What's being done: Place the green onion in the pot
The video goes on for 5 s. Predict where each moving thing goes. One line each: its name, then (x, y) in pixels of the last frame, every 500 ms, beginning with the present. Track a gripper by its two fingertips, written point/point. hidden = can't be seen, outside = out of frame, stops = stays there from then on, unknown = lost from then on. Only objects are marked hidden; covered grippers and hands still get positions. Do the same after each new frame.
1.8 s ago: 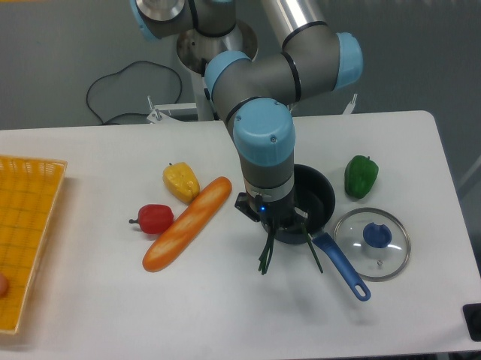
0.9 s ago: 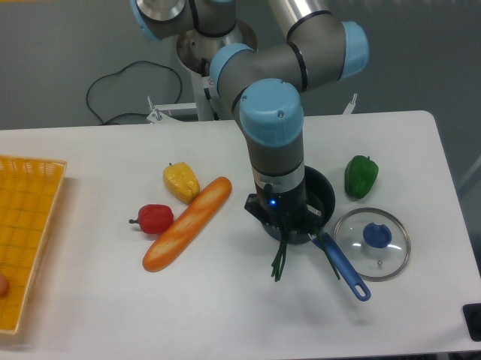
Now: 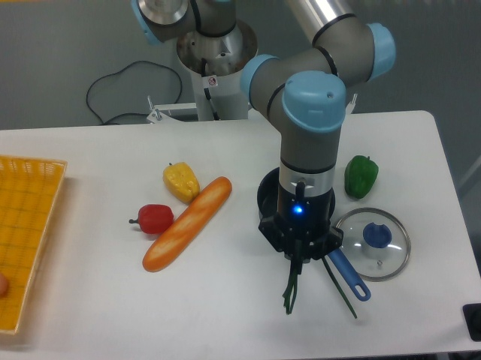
green onion: (303, 266) (298, 271) (294, 276) (287, 276) (279, 270) (272, 263) (269, 261) (269, 257) (271, 253) (274, 249) (278, 244)
gripper: (299, 269)/(299, 269) (291, 276)/(291, 276) (293, 277)/(293, 277) (282, 279)/(282, 279) (268, 272)/(268, 272) (267, 263)/(267, 263) (261, 263)/(261, 263) (258, 260)/(258, 260) (266, 256)/(266, 256) (267, 252)/(267, 252) (271, 248)/(271, 248)

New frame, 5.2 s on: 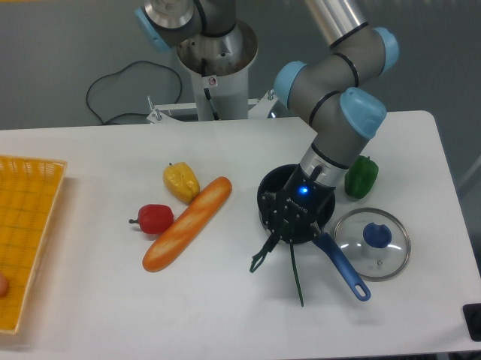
green onion: (280, 242) (281, 240) (279, 238) (278, 236) (278, 236) (278, 236) (278, 235) (277, 235) (276, 234) (275, 232) (274, 231)
gripper: (273, 247)/(273, 247) (275, 245)/(275, 245) (272, 242)/(272, 242) (271, 241)/(271, 241) (273, 241)/(273, 241) (273, 241)/(272, 241) (274, 241)/(272, 239) (275, 243)/(269, 238) (273, 242)/(268, 237) stops

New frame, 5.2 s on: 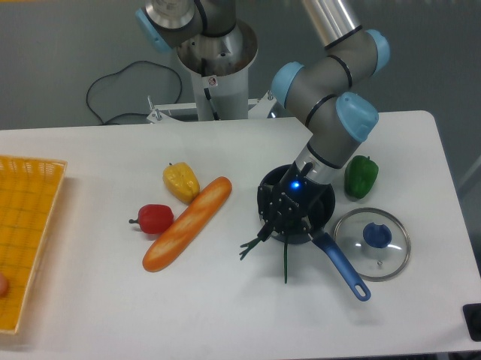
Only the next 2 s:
gripper: (271, 239)/(265, 234) (274, 242)/(263, 231) (288, 248)/(257, 219) (303, 240)/(270, 213) (329, 211)/(295, 186)

